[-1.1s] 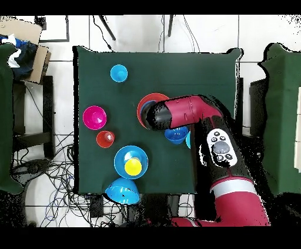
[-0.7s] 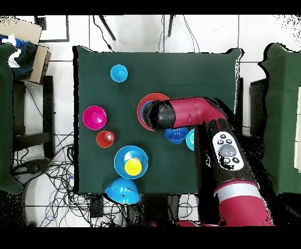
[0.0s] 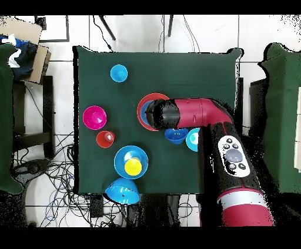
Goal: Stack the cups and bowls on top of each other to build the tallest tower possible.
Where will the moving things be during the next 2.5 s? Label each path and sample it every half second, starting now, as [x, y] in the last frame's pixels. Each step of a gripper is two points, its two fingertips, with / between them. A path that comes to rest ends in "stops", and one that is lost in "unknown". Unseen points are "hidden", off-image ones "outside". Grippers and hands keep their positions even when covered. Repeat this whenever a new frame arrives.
gripper: [163, 106]/[172, 108] [161, 105]/[170, 108] [154, 104]/[163, 107] [140, 99]/[149, 103] [133, 85]/[142, 90] [133, 75]/[143, 80]

